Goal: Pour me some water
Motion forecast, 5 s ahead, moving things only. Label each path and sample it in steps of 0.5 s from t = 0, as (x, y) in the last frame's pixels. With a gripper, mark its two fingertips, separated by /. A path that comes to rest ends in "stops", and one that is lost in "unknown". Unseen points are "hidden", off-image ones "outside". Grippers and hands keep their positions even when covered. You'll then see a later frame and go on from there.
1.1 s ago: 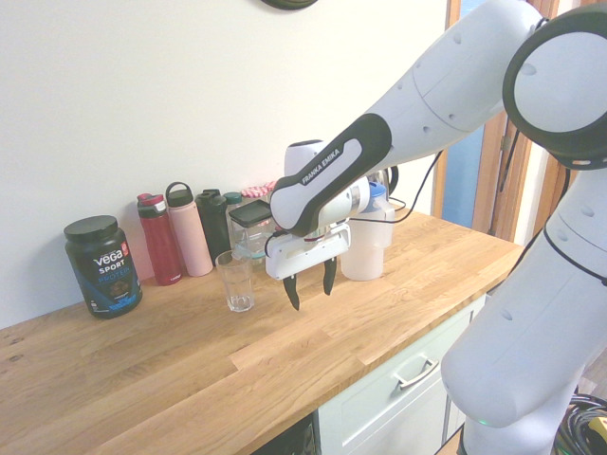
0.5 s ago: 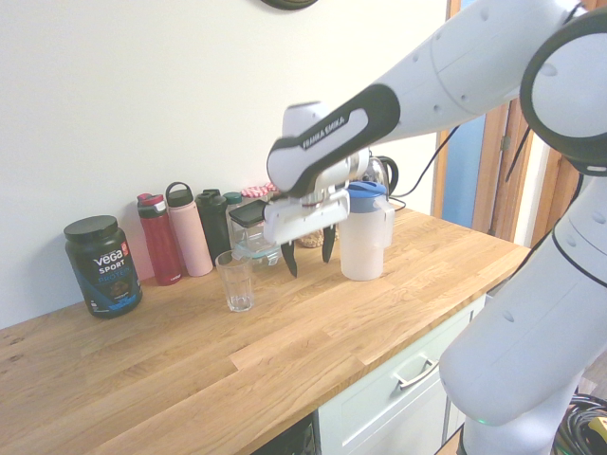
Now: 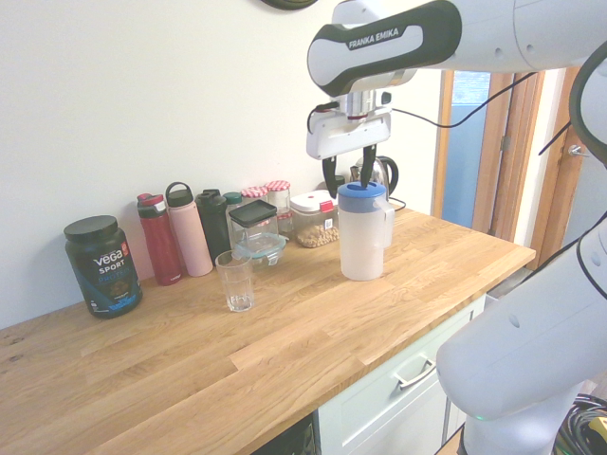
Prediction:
translucent pitcher with blue lid: (363, 231) (363, 231) (363, 231) (363, 231) (361, 230) (357, 227) (353, 224) (308, 216) (276, 239) (277, 243) (283, 241)
robot gripper with black fingers: (334, 197)/(364, 187) (358, 199)/(387, 192) (365, 211)/(390, 203) (370, 224)/(392, 215) (372, 227)/(391, 217) (369, 223)/(388, 215) (367, 220)/(385, 212) (325, 208)/(337, 202) (291, 222)/(300, 214) (287, 222)/(293, 216) (290, 218)/(295, 211)

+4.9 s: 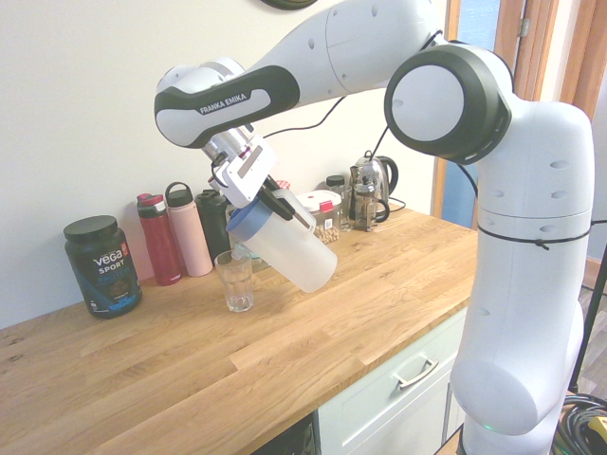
translucent pitcher with blue lid: (282, 242) (292, 239) (291, 242) (294, 244) (295, 244) (288, 234) (311, 226) (347, 232) (348, 220) (351, 224) (359, 227)
robot gripper with black fingers: (289, 219)/(294, 212) (298, 212)/(301, 205) (303, 215)/(306, 209) (306, 218)/(309, 212) (307, 218)/(310, 212) (304, 208)/(309, 202) (327, 203)/(333, 198) (364, 216)/(371, 212) (362, 213)/(369, 210) (361, 220)/(368, 219) (368, 223)/(374, 223)

